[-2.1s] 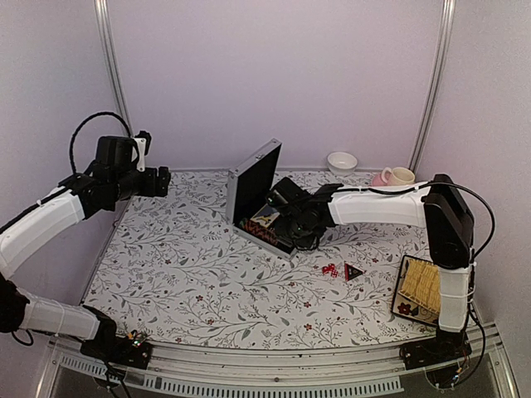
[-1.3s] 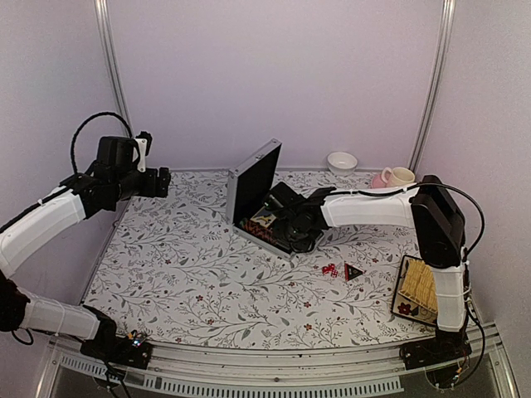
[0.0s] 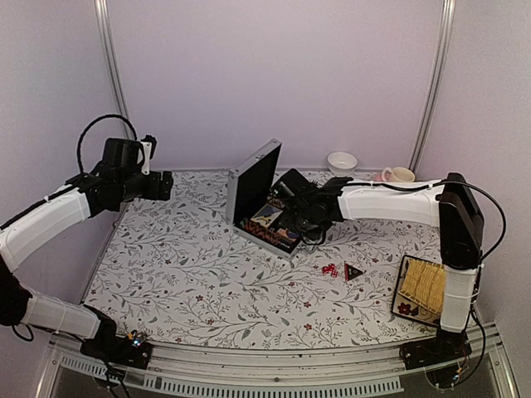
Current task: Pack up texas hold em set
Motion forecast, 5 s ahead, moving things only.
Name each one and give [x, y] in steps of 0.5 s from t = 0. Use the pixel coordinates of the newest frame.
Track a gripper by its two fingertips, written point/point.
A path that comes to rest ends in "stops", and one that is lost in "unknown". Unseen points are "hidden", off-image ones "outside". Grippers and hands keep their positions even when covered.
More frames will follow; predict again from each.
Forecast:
robot's left gripper: [140, 178]/[172, 182] [138, 173]/[170, 178] [140, 173]/[171, 178] [141, 174]/[172, 179] [141, 174]/[172, 179] [141, 174]/[172, 179] [140, 140]/[169, 138] [140, 149]/[170, 148] stops
robot's right gripper: [288, 221]/[306, 228] [313, 218]/[330, 225] [298, 232]/[312, 238] [293, 236]/[307, 242] [288, 241]/[301, 246] [270, 253]/[284, 257] [275, 238]/[291, 240] [304, 261]/[320, 261] [314, 268]/[328, 268] [319, 270]/[331, 270] [320, 268]/[328, 267]

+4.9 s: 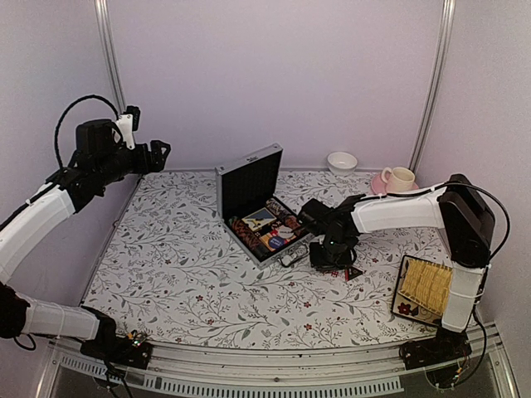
red die: [325, 269] [325, 269] [325, 269] hidden hidden hidden hidden hidden hidden [270, 229] [270, 229]
robot's right gripper: [320, 268]/[329, 268] [322, 268]/[327, 268] [322, 266]/[327, 266] [293, 217]/[297, 217] [275, 215]/[278, 214] [269, 220]/[272, 218] [267, 227]/[270, 226] [267, 230]/[270, 228] [265, 231]/[272, 227] [260, 221]/[266, 217] [257, 224]/[262, 222]

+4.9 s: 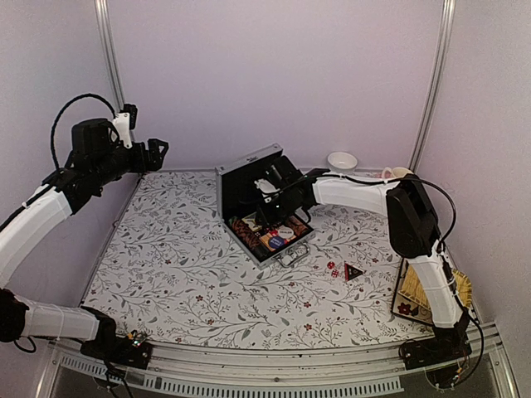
robot's right gripper: [257, 223]/[262, 221] [258, 229]/[263, 228] [260, 231]/[265, 230] [264, 229]/[269, 228] [256, 229]/[263, 227] [275, 210]/[286, 207] [328, 257]/[342, 257] [321, 262]/[335, 263] [321, 264]/[334, 266] [322, 264]/[334, 266] [321, 261]/[332, 262]

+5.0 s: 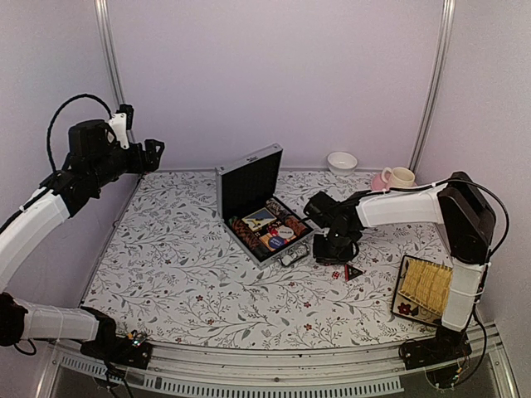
red die: [329, 264] [329, 264] hidden hidden hidden hidden hidden [260, 233] stops
robot's right gripper: [321, 261]/[331, 262] [325, 261]/[332, 261] [327, 261]/[330, 261] [311, 244]/[315, 243] [274, 220]/[277, 219] [268, 223]/[271, 222] [264, 231]/[267, 230] [264, 231]/[267, 230] [262, 231]/[269, 228] [258, 226]/[265, 223] [252, 227]/[261, 225]

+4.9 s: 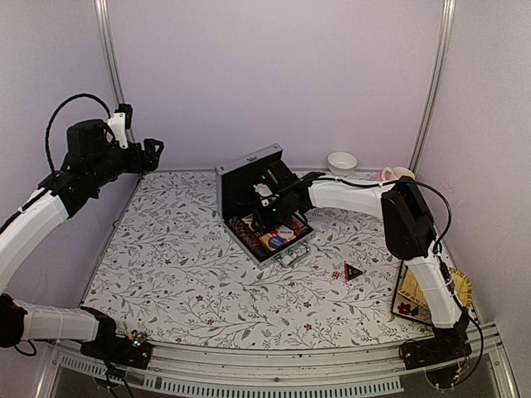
robot's right gripper: [253, 227]/[261, 225] [251, 228]/[260, 226] [250, 231]/[261, 229] [247, 233]/[258, 231] [247, 236]/[258, 233] [247, 236]/[259, 233] [248, 235]/[260, 233] [251, 233]/[263, 231] [254, 229]/[265, 228] [251, 232]/[263, 230] [246, 236]/[257, 234]

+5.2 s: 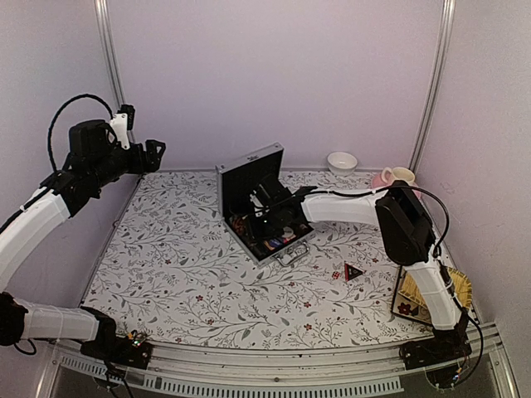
aluminium poker case: [261, 209] [250, 219] stops
robot's right gripper: [241, 239]/[253, 238] [224, 253]/[240, 250] [229, 234]/[246, 231] [232, 239]/[245, 237] [240, 243]/[247, 242] [240, 246]/[247, 244] [242, 243]/[249, 242] [238, 243]/[249, 241] [252, 226]/[267, 223] [323, 269]/[340, 271] [327, 269]/[342, 272]

